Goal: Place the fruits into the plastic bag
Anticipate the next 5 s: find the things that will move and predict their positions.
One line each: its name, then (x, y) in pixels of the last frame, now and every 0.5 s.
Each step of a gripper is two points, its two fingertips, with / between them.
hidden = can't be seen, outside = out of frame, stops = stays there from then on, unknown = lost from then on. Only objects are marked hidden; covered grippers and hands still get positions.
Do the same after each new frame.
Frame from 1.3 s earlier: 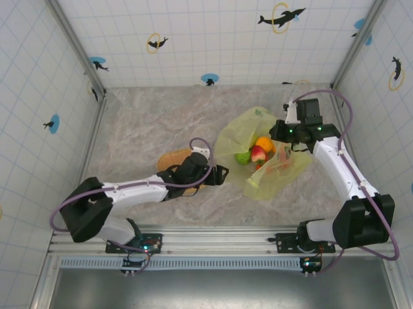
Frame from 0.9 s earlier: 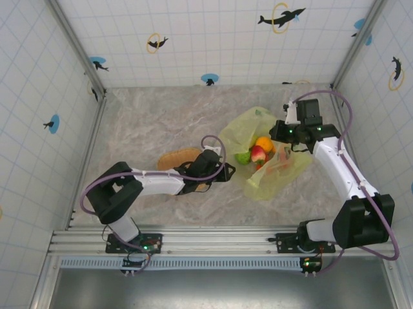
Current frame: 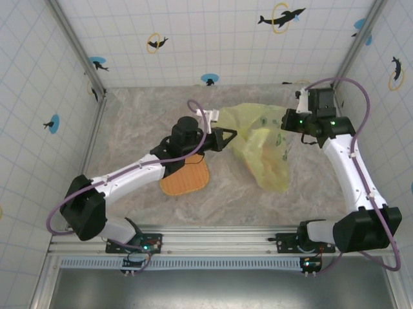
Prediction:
yellow-green plastic bag: (261, 140) (246, 135) (241, 140) (234, 141) (231, 143) (229, 144) stops
robot's left gripper: (236, 133)/(236, 133) (223, 121)/(223, 121) (221, 128)/(221, 128) (207, 121)/(219, 122) (186, 115)/(204, 116) (160, 122)/(184, 121) (135, 142)/(159, 135) (118, 165)/(140, 158) (121, 165)/(142, 160) stops
robot's right gripper: (283, 119)/(283, 119) (271, 124)/(271, 124) (269, 132)/(269, 132) (267, 117)/(277, 120) (271, 108)/(288, 112) (274, 105)/(295, 110) (286, 122)/(312, 126) (298, 155)/(322, 162) (298, 164)/(321, 171) (292, 159)/(315, 165) (292, 156)/(315, 162)

